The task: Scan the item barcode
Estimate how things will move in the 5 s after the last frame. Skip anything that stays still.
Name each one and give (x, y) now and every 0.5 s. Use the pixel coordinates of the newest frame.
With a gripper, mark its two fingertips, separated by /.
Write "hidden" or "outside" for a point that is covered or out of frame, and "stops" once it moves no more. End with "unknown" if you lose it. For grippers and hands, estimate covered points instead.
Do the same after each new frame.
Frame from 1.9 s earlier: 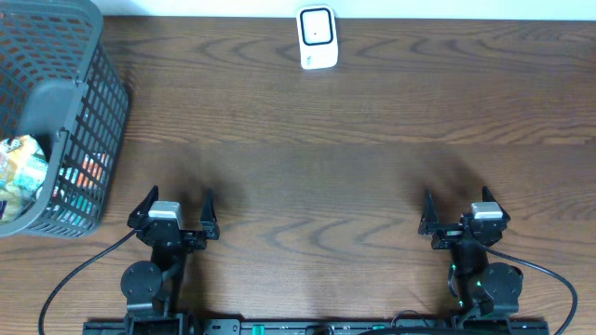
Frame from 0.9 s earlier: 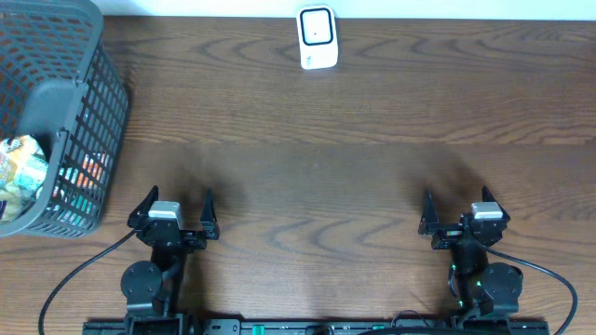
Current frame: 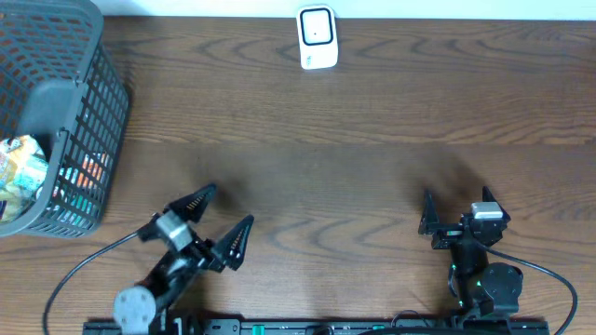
white and yellow snack bag: (17, 175) (17, 175) hidden (17, 175) (17, 175) (17, 175) (17, 176) (18, 185) (22, 177) (5, 98) (11, 123)
small teal packet: (71, 177) (71, 177) hidden (71, 177) (71, 177) (71, 177) (71, 177) (71, 177) hidden (78, 156) (78, 156)
small orange and white packet: (91, 169) (91, 169) (91, 169) (91, 169) (91, 169) (91, 169) (91, 169) (89, 163) (91, 125) (90, 116) (90, 116)
robot's left gripper: (212, 184)/(248, 215) (138, 169)/(193, 200) (111, 59)/(175, 57) outside/(49, 22) outside/(8, 80) outside/(22, 137) outside/(37, 144) outside/(41, 174) (14, 171)/(17, 171) outside outside

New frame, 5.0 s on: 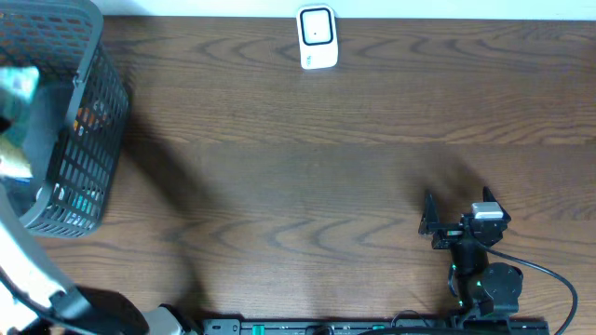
white and yellow snack bag: (11, 123) (23, 146) (29, 159) (28, 157) (17, 149) (20, 98) (121, 40) (257, 67) (303, 101) (313, 116) (313, 116)
robot's left gripper: outside (19, 164)/(34, 154) (21, 180)/(47, 162) (36, 183)/(46, 177) (2, 158)/(5, 156) outside (147, 37)/(148, 35) (263, 82)/(267, 80) (300, 116)/(312, 110) (295, 101)/(312, 92) (274, 80)/(282, 75)

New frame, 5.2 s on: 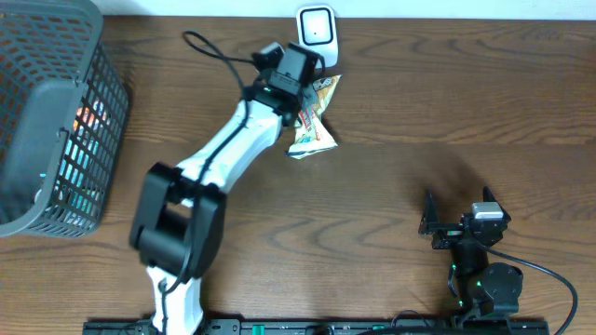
white and yellow snack bag: (313, 116) (352, 128) (352, 128) (354, 131) (356, 133) (355, 134) (352, 135) (344, 137) stops
robot's left gripper: (289, 95)/(297, 91) (322, 127)/(330, 126) (325, 79)/(335, 77) (343, 128)/(358, 130) (344, 94)/(368, 98) (345, 115)/(368, 118) (341, 127)/(363, 131) (309, 92)/(334, 95) (343, 121)/(357, 122) (340, 126)/(357, 129) (333, 115)/(346, 116)

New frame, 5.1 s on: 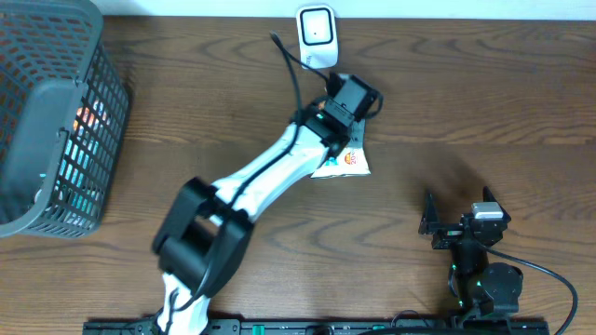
robot's left gripper: (337, 127)/(350, 129) (342, 147)/(357, 150) (339, 109)/(360, 111) (336, 121)/(357, 124) (279, 25)/(320, 28) (41, 25)/(86, 4) outside/(13, 95) (25, 160)/(55, 135) (28, 167)/(68, 153) (53, 173)/(84, 163) (70, 166)/(72, 166)

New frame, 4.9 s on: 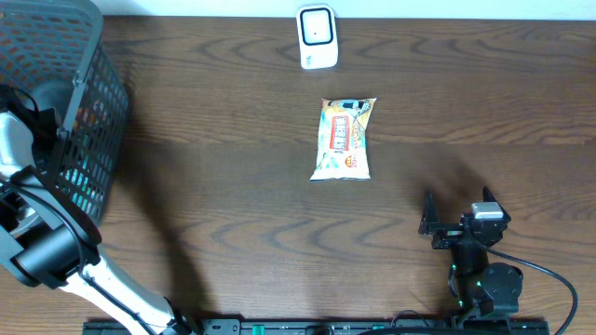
white and yellow snack bag: (343, 140) (343, 140) (343, 140) (343, 140) (343, 140) (343, 140) (343, 140) (343, 140) (347, 139) (351, 138) (356, 137)
small teal packet: (74, 173) (54, 148) (4, 86) (89, 101) (173, 116) (241, 129) (242, 132) (277, 151) (288, 152) (300, 153) (312, 154)
robot's left gripper: (70, 166)/(72, 165) (53, 150)/(54, 149) outside (154, 48)/(156, 47) (240, 83)/(257, 80) (230, 102)/(263, 98) (240, 124)/(262, 123) (275, 144)/(295, 144) (307, 149)/(326, 150) (292, 120)/(312, 116) (158, 8)/outside

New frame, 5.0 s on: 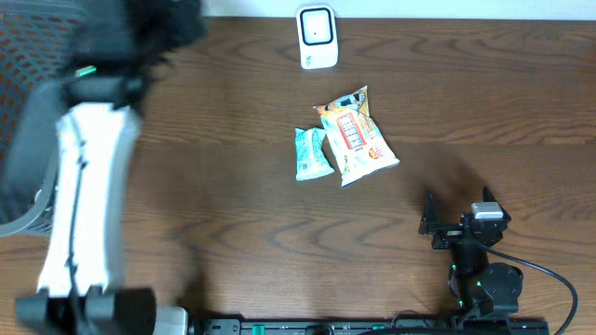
small orange and white packet: hidden hidden (90, 116) (90, 116) hidden hidden hidden hidden (74, 33) (206, 67) (263, 105)
robot's left gripper: (158, 8)/outside outside/(4, 31) (38, 111)/(47, 78) (88, 123)/(94, 92) (89, 128)/(93, 97) (89, 125)/(92, 103) (88, 118)/(88, 115) outside/(0, 74) (90, 30)/(92, 28) (246, 71)/(249, 71) (260, 103)/(265, 103)

